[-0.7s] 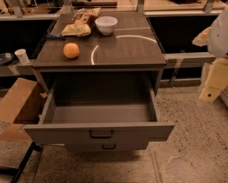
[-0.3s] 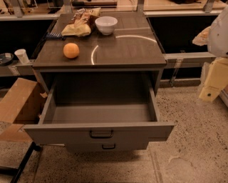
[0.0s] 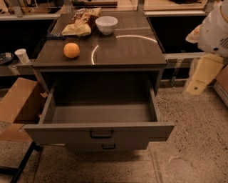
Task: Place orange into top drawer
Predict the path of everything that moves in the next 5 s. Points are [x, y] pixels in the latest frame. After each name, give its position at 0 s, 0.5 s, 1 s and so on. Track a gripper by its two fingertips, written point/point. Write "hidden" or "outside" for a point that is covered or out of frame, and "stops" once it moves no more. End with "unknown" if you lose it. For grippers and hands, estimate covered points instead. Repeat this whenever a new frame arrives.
robot gripper with yellow fingers: [189, 96]/[187, 88] [156, 86]/[156, 79] [141, 82]/[141, 74] [129, 76]/[130, 68] [107, 65]/[108, 59] [93, 62]/[94, 55] [83, 60]/[86, 53] [77, 60]/[79, 52] [70, 60]/[73, 50] [67, 58]/[71, 48] [65, 57]/[68, 48]

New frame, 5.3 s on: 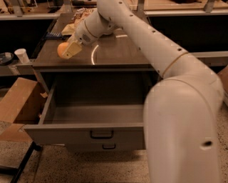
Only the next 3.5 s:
orange: [66, 50] [63, 61] [63, 66] [63, 82] [67, 96] [71, 103] [74, 103] [81, 116]
robot gripper with yellow fingers: [64, 56]/[66, 48] [62, 68]/[64, 58] [62, 73]/[63, 62] [63, 89]/[64, 78] [67, 102]/[68, 92] [71, 109]/[71, 99] [73, 109]/[74, 100] [74, 112]/[76, 103]

